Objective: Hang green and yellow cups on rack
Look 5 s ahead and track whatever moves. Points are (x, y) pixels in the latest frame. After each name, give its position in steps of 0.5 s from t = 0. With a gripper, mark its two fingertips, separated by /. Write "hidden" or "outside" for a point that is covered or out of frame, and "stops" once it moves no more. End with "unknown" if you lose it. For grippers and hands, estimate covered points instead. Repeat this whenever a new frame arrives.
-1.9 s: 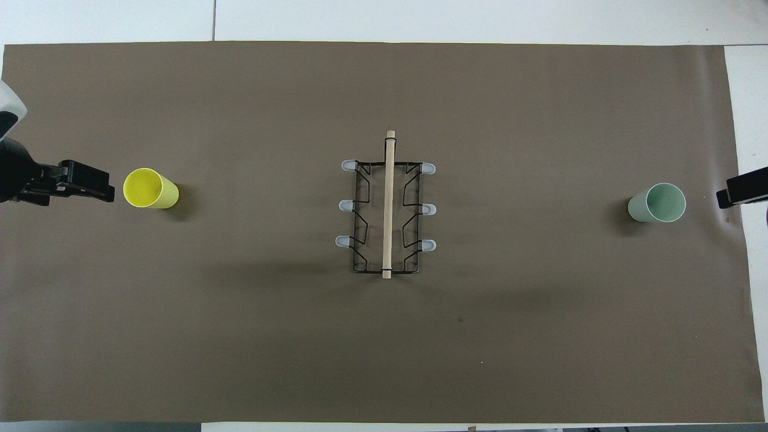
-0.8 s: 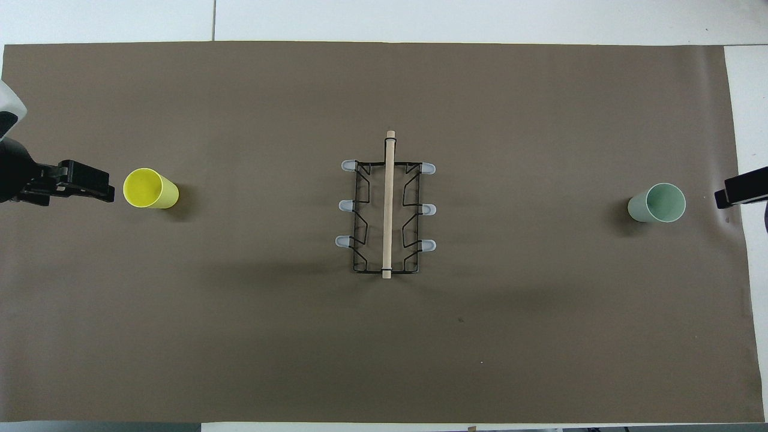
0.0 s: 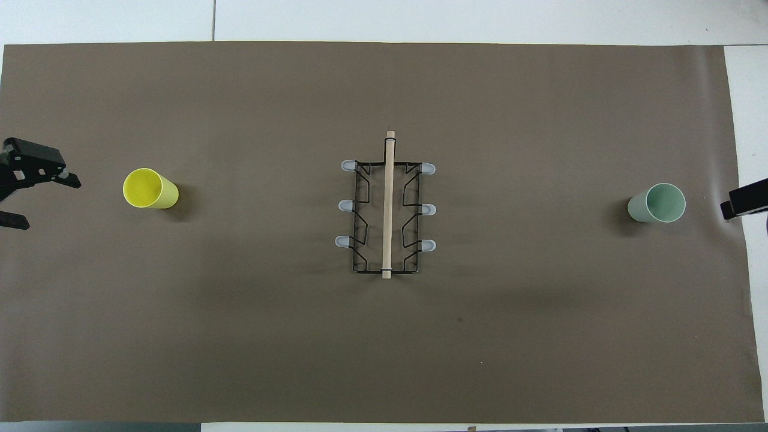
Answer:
yellow cup: (151, 188) (151, 188) (151, 188) (151, 188) (152, 187) (158, 177) (159, 158) (168, 147) (228, 176) (285, 208) (316, 230)
green cup: (656, 204) hidden hidden (656, 204) (656, 204) (656, 204) (656, 204) (656, 204) (658, 203) (665, 206) (677, 203)
robot's left gripper: (72, 182)/(24, 220) (60, 162)/(47, 218) (96, 164)/(95, 213) (111, 176)/(117, 216) (132, 175)/(146, 211) (156, 163)/(174, 198) (171, 155)/(184, 178) (165, 133)/(175, 163) (213, 151)/(208, 183) (269, 181)/(256, 211) (310, 213)/(294, 241)
robot's right gripper: outside/(731, 210) (737, 191)/(693, 234) (655, 178)/(654, 229) (614, 181)/(627, 227) (605, 197)/(619, 239) (606, 199)/(623, 238) (619, 196)/(636, 235) (631, 188)/(647, 227) (638, 184)/(654, 224) (655, 186)/(669, 226) (671, 189)/(677, 218)

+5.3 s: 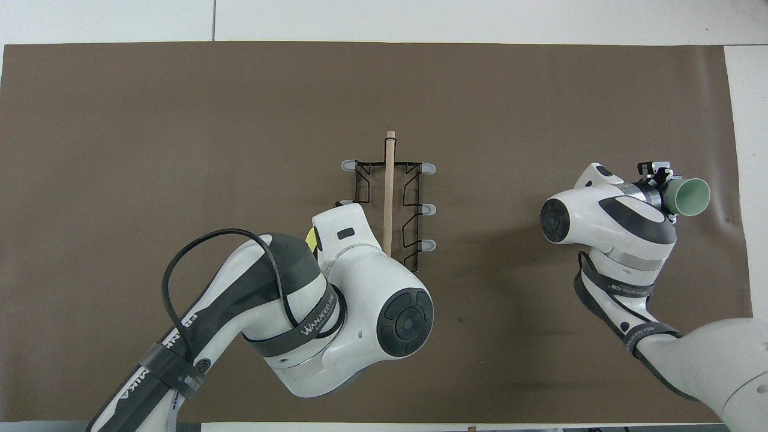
yellow cup: (328, 240) hidden (350, 244) stops
green cup: (684, 197) hidden hidden (604, 224) (559, 217) (480, 220) (453, 227) (436, 234) (425, 240) (417, 250) (420, 252)
robot's left gripper: (322, 219)/(307, 247) (333, 214)/(311, 254) (311, 196)/(282, 238) (246, 188)/(199, 214) (161, 182)/(109, 197) (87, 178)/(28, 190) (76, 184)/(13, 194) (84, 191)/(21, 199) stops
robot's right gripper: (679, 177)/(682, 207) (704, 179)/(690, 210) (675, 195)/(650, 221) (613, 215)/(591, 238) (545, 209)/(529, 227) (462, 198)/(452, 220) (427, 230)/(418, 259) (428, 213)/(417, 242) (415, 220)/(404, 247) (410, 232)/(399, 260) (415, 233)/(402, 267)

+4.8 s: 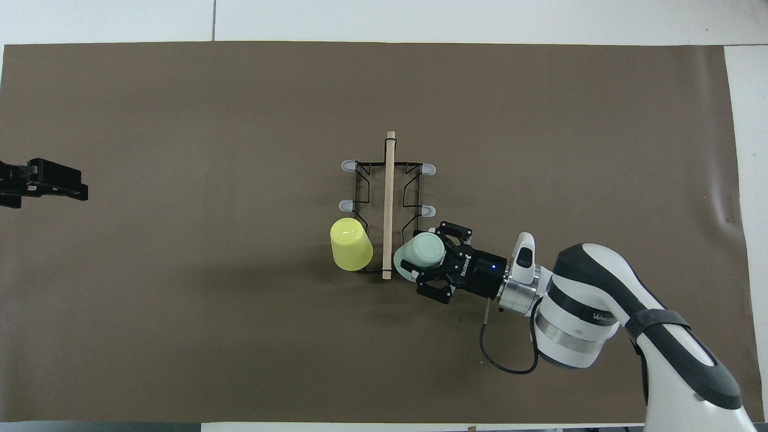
robot's right gripper: (412, 235)/(401, 263) (428, 220)/(412, 259) (519, 189)/(511, 234) (599, 185)/(594, 229) (692, 171)/(664, 208) (736, 200)/(682, 219) (752, 216)/(689, 224) (756, 202)/(691, 207) outside/(702, 206) outside/(713, 194) outside/(725, 193)

